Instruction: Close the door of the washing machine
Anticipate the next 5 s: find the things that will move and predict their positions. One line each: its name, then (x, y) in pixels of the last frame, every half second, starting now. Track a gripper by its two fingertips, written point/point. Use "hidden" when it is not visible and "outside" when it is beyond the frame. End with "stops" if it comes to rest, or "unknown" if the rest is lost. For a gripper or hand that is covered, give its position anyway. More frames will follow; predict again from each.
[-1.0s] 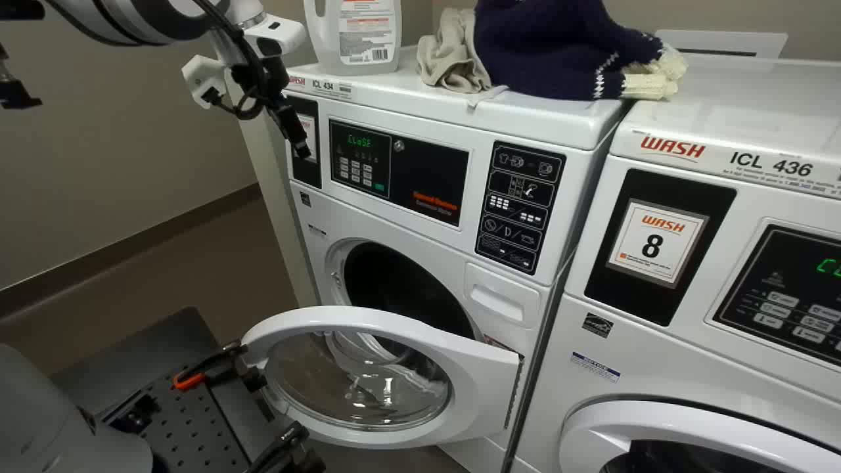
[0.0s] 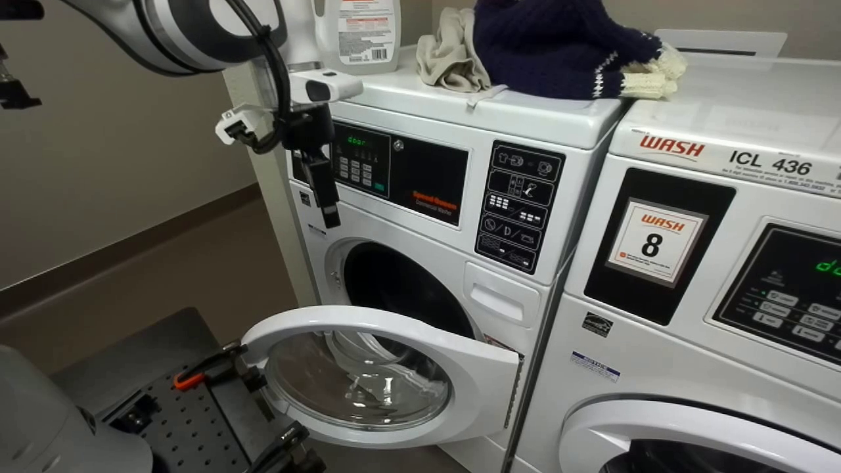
white washing machine door with round window: (377, 377) (377, 376) (377, 375) (379, 371) (390, 356) (402, 341) (410, 331) stops
gripper: (336, 225)/(325, 206) (349, 298)/(332, 274) (348, 358)/(327, 328) (347, 365)/(327, 335) (343, 340)/(323, 312) (356, 321)/(335, 297) (386, 297)/(361, 281) (387, 302)/(365, 285) (378, 299)/(359, 280) (351, 240)/(332, 224) (314, 164)/(293, 151)

